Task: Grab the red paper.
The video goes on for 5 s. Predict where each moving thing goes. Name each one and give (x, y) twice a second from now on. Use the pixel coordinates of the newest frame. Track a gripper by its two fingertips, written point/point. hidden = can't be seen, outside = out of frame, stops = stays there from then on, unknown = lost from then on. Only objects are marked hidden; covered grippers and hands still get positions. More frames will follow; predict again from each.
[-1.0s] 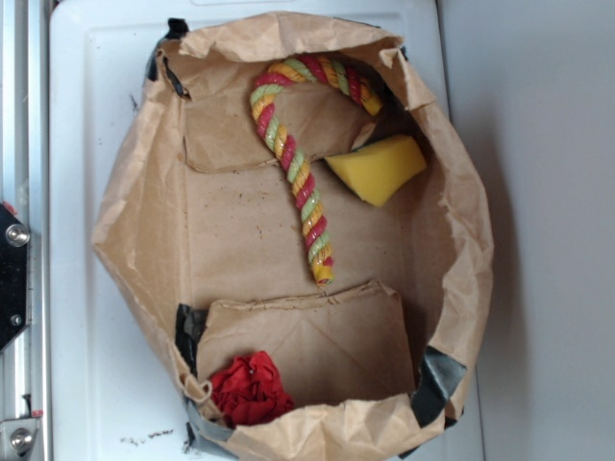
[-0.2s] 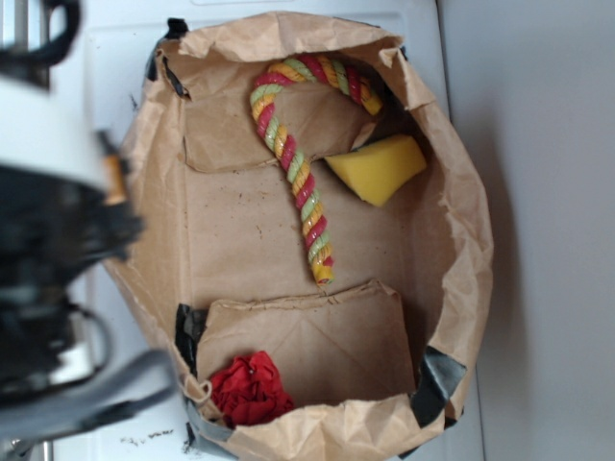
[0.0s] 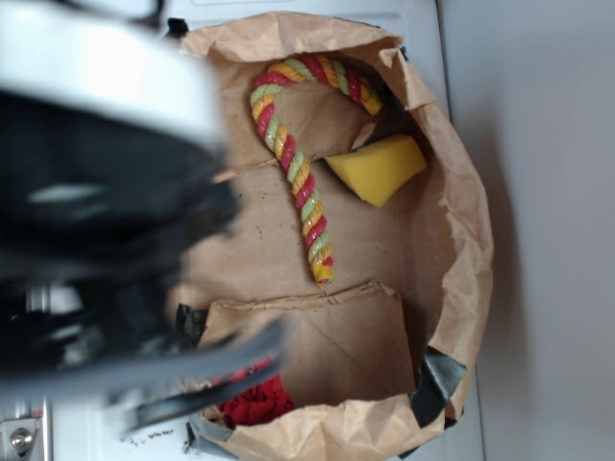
crumpled red paper: (250, 389) (250, 389) (250, 389) (250, 389) (250, 389) (250, 389) (255, 390) (267, 393) (256, 400) (254, 398) (250, 398)
black two-finger gripper: (101, 221)/(144, 312) (189, 197)/(265, 275) (254, 224)/(320, 268) (259, 270)/(320, 318) (248, 301)/(307, 350) (231, 313)/(286, 361) (238, 341)/(289, 388) (266, 370)/(317, 416) (278, 369)/(326, 418) (286, 363)/(330, 414) (274, 359)/(319, 413)

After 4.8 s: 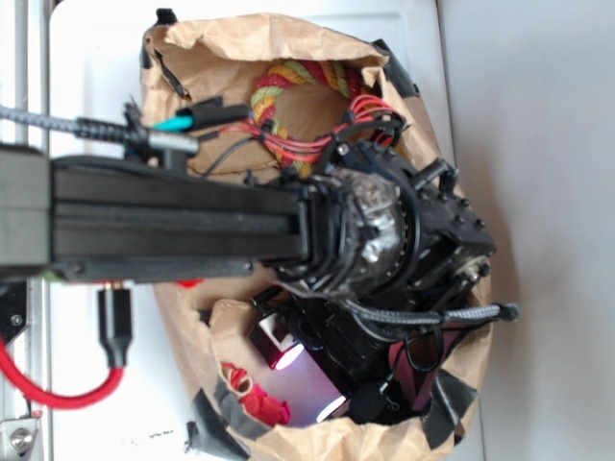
crumpled red paper: (252, 398) (247, 398) (243, 399) (249, 401) (261, 405) (273, 407) (282, 404) (240, 371) (199, 338) (225, 300) (286, 275)
black two-finger gripper: (286, 358)/(330, 410) (256, 359)/(302, 417) (226, 360)/(274, 423) (225, 366)/(273, 426) (242, 376)/(288, 428) (259, 385)/(300, 427) (272, 390)/(298, 418) (227, 356)/(249, 386) (183, 322)/(200, 353) (221, 279)/(227, 320) (286, 252)/(286, 295)

